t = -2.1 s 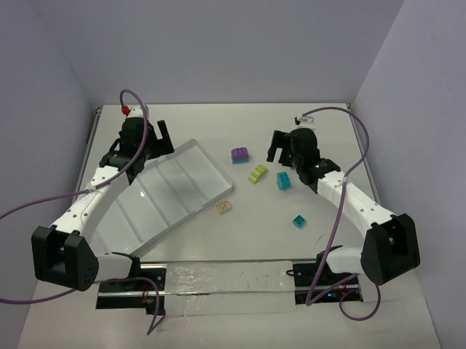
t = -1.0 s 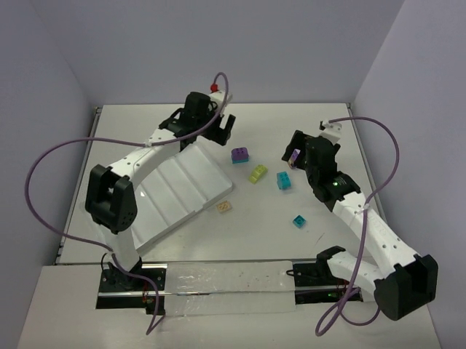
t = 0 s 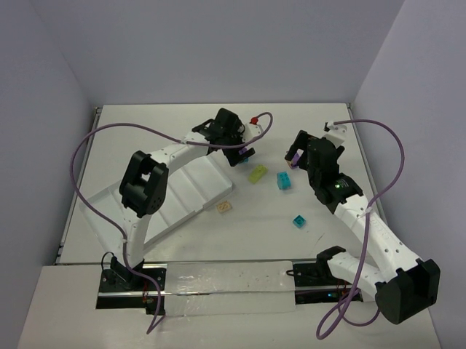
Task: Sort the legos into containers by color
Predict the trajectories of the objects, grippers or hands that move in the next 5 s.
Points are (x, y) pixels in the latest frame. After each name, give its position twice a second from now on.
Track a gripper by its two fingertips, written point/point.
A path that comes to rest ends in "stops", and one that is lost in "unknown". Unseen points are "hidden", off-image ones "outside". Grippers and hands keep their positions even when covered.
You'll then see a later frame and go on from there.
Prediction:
purple rounded brick: (240, 153) (241, 154) (243, 150) (241, 140) (221, 133) (224, 135) (224, 135) (224, 136) (213, 136) (186, 138) (163, 156)
long teal brick: (240, 159) (241, 160) (244, 156) (243, 146) (229, 137) (232, 140) (232, 140) (232, 141) (235, 143) (240, 149) (224, 147)
robot's left gripper: (234, 143)/(243, 162) (235, 149)/(242, 165) (241, 149)/(244, 155) (235, 132)/(240, 136) (217, 136)/(219, 136) (219, 137)/(219, 137) (220, 137)/(220, 137) (220, 137)/(220, 137) (218, 140)/(218, 140) (181, 142)/(187, 139) (161, 167)/(168, 162)
robot's right gripper: (292, 147)/(317, 156) (292, 148)/(316, 157) (291, 148)/(315, 157) (273, 149)/(297, 152) (246, 155)/(259, 148) (237, 151)/(245, 147) (233, 141)/(239, 138) (231, 138)/(233, 137) (232, 141)/(235, 140) (241, 147)/(246, 147) (219, 146)/(226, 145)

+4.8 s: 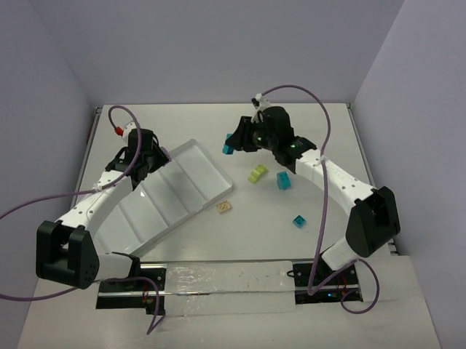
purple rounded brick: (163, 156) hidden (170, 177) stops
long teal brick: (229, 144) (214, 153) (211, 157) (202, 170) stops
robot's left gripper: (160, 161)/(167, 156) (164, 175)/(170, 169) (161, 179)/(179, 165) (143, 152)/(162, 134) (171, 159)/(195, 154) (210, 202)/(235, 197) (213, 207)/(234, 199) (216, 209)/(237, 199) (215, 210)/(235, 198) (214, 209)/(226, 202) (215, 209)/(226, 204)
robot's right gripper: (227, 142)/(234, 142) (211, 152)/(218, 151) (208, 156)/(215, 155) (195, 157)/(213, 155) (252, 163)/(271, 164) (268, 160)/(287, 164) (265, 161)/(285, 164) (263, 158)/(283, 162) (262, 161)/(281, 164) stops

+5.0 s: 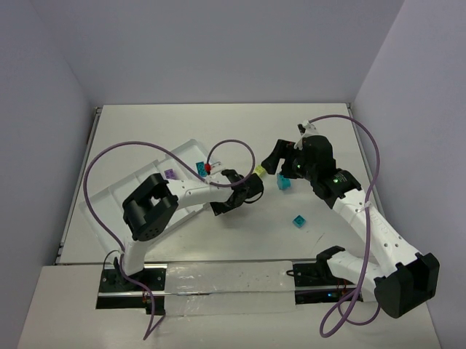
lime square brick: hidden (254, 176) (254, 176) (254, 176) (254, 176) (254, 176) (254, 176) (254, 176) (254, 176) (257, 177) (242, 161)
lime square brick: (261, 169) (261, 169) (261, 169) (261, 169) (261, 169) (261, 169) hidden hidden hidden hidden (245, 152)
long lime brick: (258, 174) (258, 174) (258, 174) (258, 174) (258, 174) (258, 174) (258, 174) (258, 174) (258, 174) (259, 175) (248, 159)
robot's left gripper: (215, 209)/(226, 204) (172, 195)/(184, 187) (113, 203)/(122, 191) (116, 202)/(126, 191) (120, 207)/(138, 188) (176, 179)/(200, 172) (228, 173)/(251, 178) (247, 170)/(267, 178) (250, 171)/(265, 177) (255, 173)/(262, 175) (241, 158)/(246, 157)
robot's right gripper: (262, 163)/(281, 166) (263, 163)/(281, 165) (259, 164)/(278, 166) (259, 163)/(278, 166) (260, 163)/(280, 165) (268, 167)/(288, 170) (292, 159)/(312, 166) (287, 161)/(308, 167) (286, 162)/(306, 168) (285, 162)/(306, 168) (263, 169)/(278, 167)

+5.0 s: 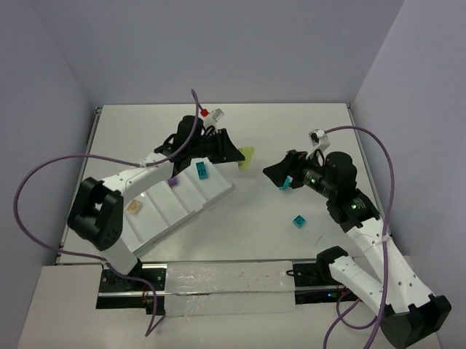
lime square brick: (242, 161) (248, 162) (249, 159) (248, 156) (248, 155) (248, 155) (248, 156) (250, 156) (250, 156) (221, 142) (175, 154)
lime square brick: (245, 152) (251, 154) (252, 150) (252, 147) (252, 146) (252, 147) (253, 147) (255, 150) (256, 151) (264, 157) (269, 159)
long lime brick: (248, 159) (254, 161) (256, 157) (256, 155) (256, 154) (256, 154) (256, 155) (258, 158) (258, 158) (263, 165) (267, 167)
robot's left gripper: (240, 159)/(245, 158) (246, 160)/(248, 159) (246, 156)/(248, 156) (246, 153)/(248, 153) (247, 152)/(247, 152) (247, 153)/(246, 152) (248, 154)/(247, 153) (249, 156)/(249, 156) (248, 156)/(248, 156) (223, 144)/(225, 143) (157, 174)/(163, 168)
robot's right gripper: (264, 169)/(280, 167) (255, 170)/(266, 167) (255, 167)/(265, 165) (253, 161)/(260, 160) (252, 160)/(257, 158) (250, 161)/(253, 159) (250, 160)/(251, 159) (249, 160)/(251, 158) (249, 159)/(251, 159) (254, 166)/(258, 166) (259, 169)/(265, 169)

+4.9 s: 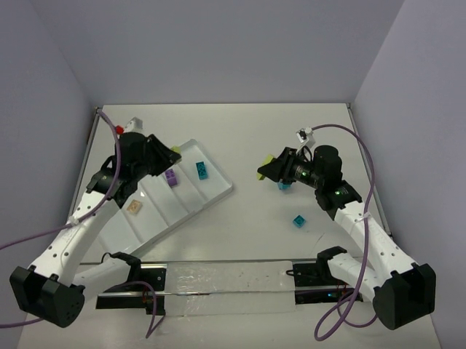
lime square brick: (175, 154) hidden (157, 180) (157, 180) (157, 180) (157, 180) (157, 180) (157, 180) (157, 180) hidden hidden
lime square brick: (269, 159) (269, 160) (269, 160) (262, 165) (255, 170) (252, 172) (251, 173) (249, 171) (212, 146) (182, 171) (162, 197)
long lime brick: (267, 167) (267, 168) (267, 168) (261, 174) (255, 179) (252, 181) (251, 182) (250, 181) (250, 182) (252, 180) (251, 179)
robot's left gripper: (173, 160)/(179, 155) (149, 193)/(156, 188) (141, 190)/(160, 176) (166, 151)/(184, 144) (223, 156)/(231, 161) (243, 163)/(248, 170) (251, 169)/(254, 173) (252, 169)/(253, 172) (209, 139)/(213, 138) (163, 194)/(170, 190) (152, 200)/(167, 190)
robot's right gripper: (259, 169)/(265, 169) (259, 168)/(265, 169) (260, 169)/(266, 170) (255, 170)/(260, 170) (249, 181)/(252, 178) (244, 186)/(246, 182) (243, 186)/(245, 182) (243, 186)/(245, 182) (244, 182)/(248, 179) (247, 177)/(252, 175) (248, 177)/(253, 175)

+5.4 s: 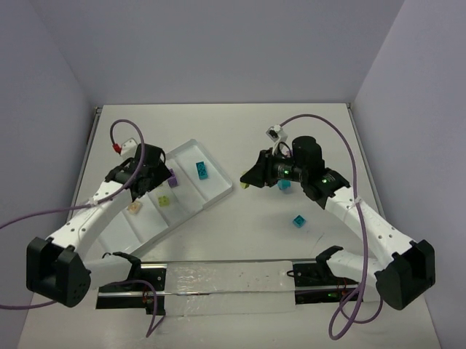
long lime brick: (246, 180) (195, 195) (177, 203) (165, 210) stops
teal rounded brick stack: (283, 180) hidden hidden hidden (283, 180) (283, 180) (282, 179) (271, 172) (243, 163) (240, 169) (240, 170)
robot's left gripper: (145, 187)/(164, 174) (120, 163)/(143, 145) (109, 169)/(132, 150) (110, 170)/(133, 151) (135, 176)/(160, 163) (165, 172)/(191, 164) (166, 171)/(191, 163) (175, 167)/(200, 161) (213, 169)/(228, 174) (226, 170)/(233, 178) (232, 172)/(235, 176)
robot's right gripper: (240, 178)/(246, 176) (188, 196)/(194, 192) (166, 201)/(172, 198) (156, 204)/(170, 196) (248, 163)/(265, 163) (276, 174)/(297, 174) (279, 180)/(291, 180) (266, 168)/(274, 168) (241, 166)/(243, 163) (242, 170)/(242, 167) (240, 173)/(240, 169)

